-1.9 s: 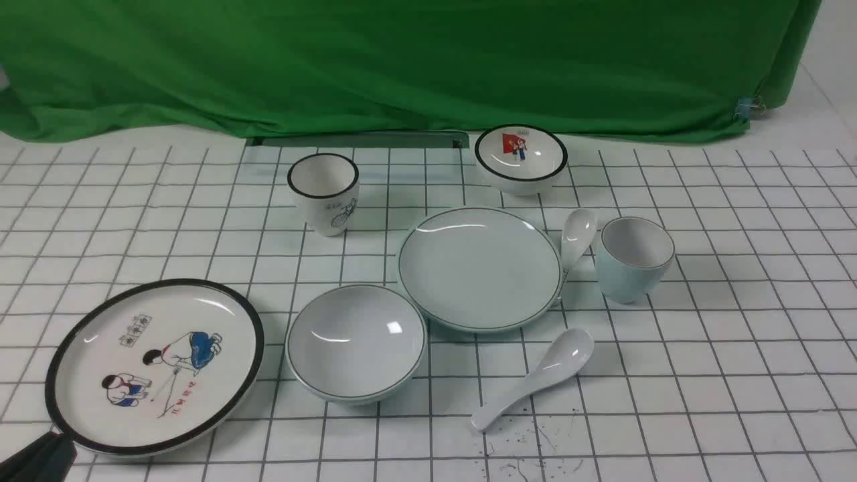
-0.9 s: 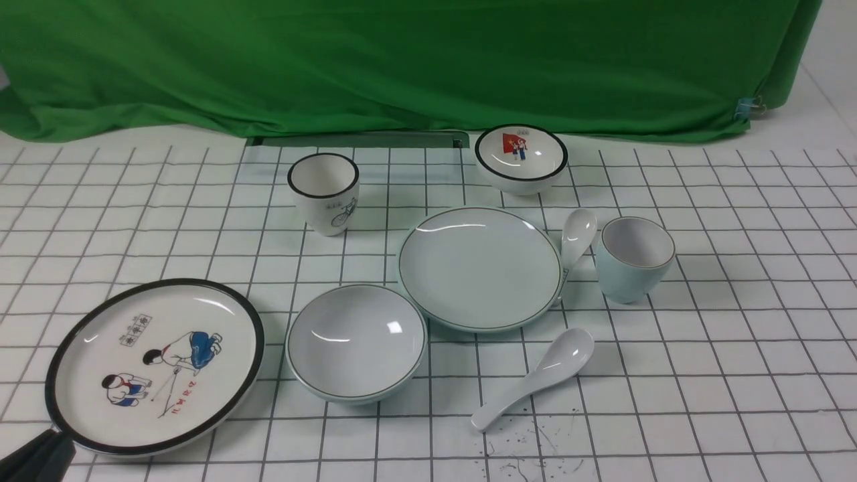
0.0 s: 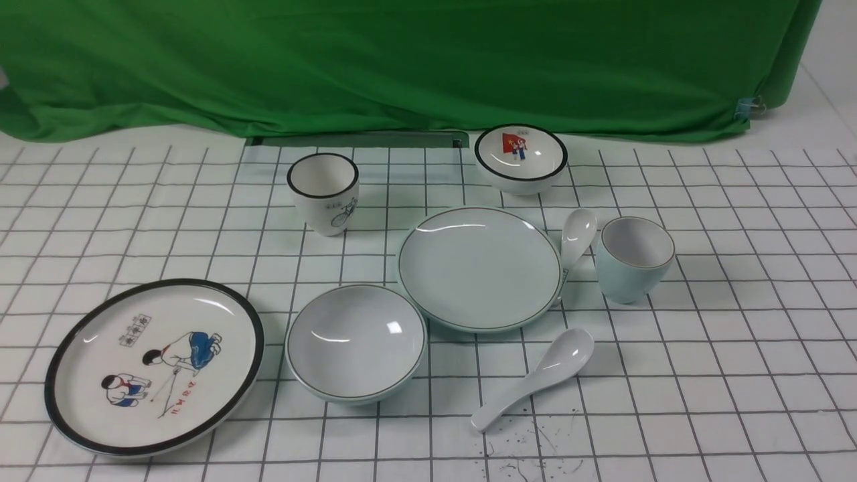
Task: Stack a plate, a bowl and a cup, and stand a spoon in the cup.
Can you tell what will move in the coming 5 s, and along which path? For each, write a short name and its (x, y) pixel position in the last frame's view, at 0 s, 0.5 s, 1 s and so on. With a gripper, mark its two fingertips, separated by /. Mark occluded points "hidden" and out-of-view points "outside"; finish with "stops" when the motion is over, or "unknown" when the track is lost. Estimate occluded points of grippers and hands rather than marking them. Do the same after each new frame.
pale blue bowl: (356, 344) (356, 344) (355, 344) (355, 344) (430, 234) (473, 239) (477, 252) stops
pale blue cup: (633, 258) (633, 258) (633, 258) (633, 258) (633, 258) (633, 258) (633, 258) (632, 255) (619, 226) (606, 198) (474, 189)
robot's left gripper: outside outside (259, 300)/(269, 301) (295, 319)/(338, 334) (347, 260)/(350, 261) (436, 230)/(438, 231) (439, 236)/(451, 238) (367, 147)/(414, 164) (210, 43)/(254, 58) (139, 300)/(174, 322) (197, 310)/(231, 326)
robot's right gripper: outside outside (731, 392)/(733, 391) (692, 420)/(696, 418) (685, 409)/(690, 405) (678, 399)/(685, 395) (676, 399)/(686, 393) (694, 258)/(738, 243) (643, 238)/(678, 226) (656, 235)/(664, 232) (492, 174)/(499, 170)

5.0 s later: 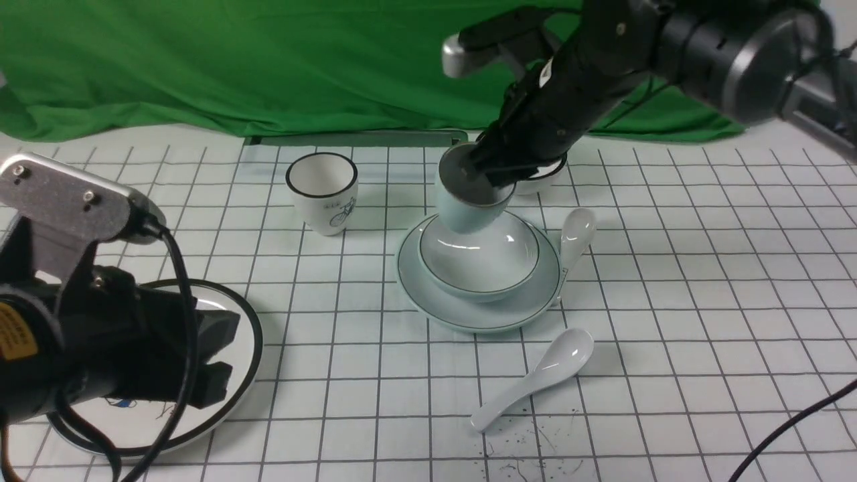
pale blue cup: (474, 189) (481, 217) (485, 234) stops
pale ceramic spoon: (537, 378) (537, 378) (537, 378) (537, 378) (537, 378) (538, 379) (534, 360) (512, 259) (497, 167) (473, 169) (469, 201)
robot's left gripper: (197, 310)/(231, 326) (197, 316)/(231, 331) (197, 316)/(231, 331) (199, 317)/(233, 331) (203, 293)/(238, 307) (215, 312)/(248, 325) (214, 317)/(247, 330) (214, 322)/(247, 335) (214, 320)/(247, 334) (215, 316)/(248, 329) (215, 312)/(248, 325)
robot's right gripper: (492, 174)/(499, 170) (498, 217)/(505, 213) (495, 215)/(516, 203) (556, 173)/(592, 153) (542, 392)/(561, 368) (487, 407)/(490, 351) (506, 419)/(502, 397) (488, 354)/(489, 347) (485, 103)/(491, 99) (451, 144)/(458, 141) (440, 179)/(462, 169)

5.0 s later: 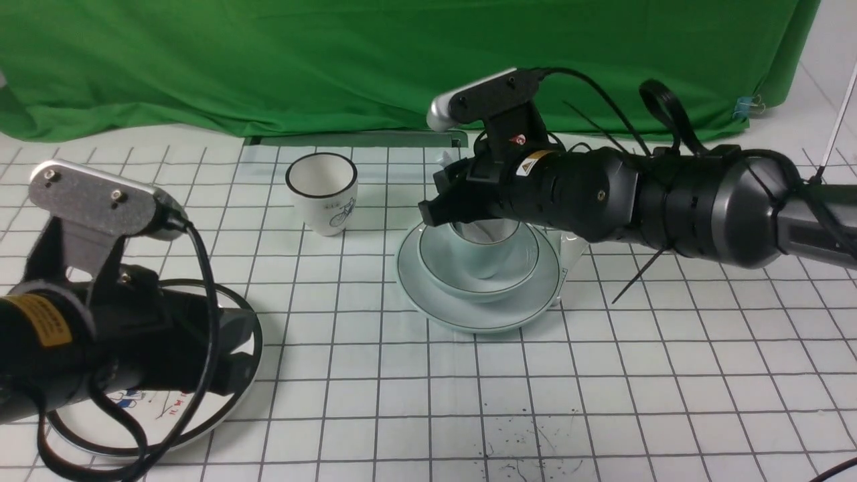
robot's left gripper: (215, 312)/(248, 325) (219, 285)/(251, 298) (219, 275)/(252, 288) (219, 275)/(252, 288) (219, 272)/(252, 285) (219, 268)/(253, 280) (202, 254)/(236, 268) outside (25, 439)/(67, 446) (24, 440)/(67, 446) (39, 442)/(60, 445)
robot's right gripper: (440, 179)/(462, 169) (536, 143)/(537, 142) (847, 266)/(848, 265) outside outside outside outside outside outside outside outside

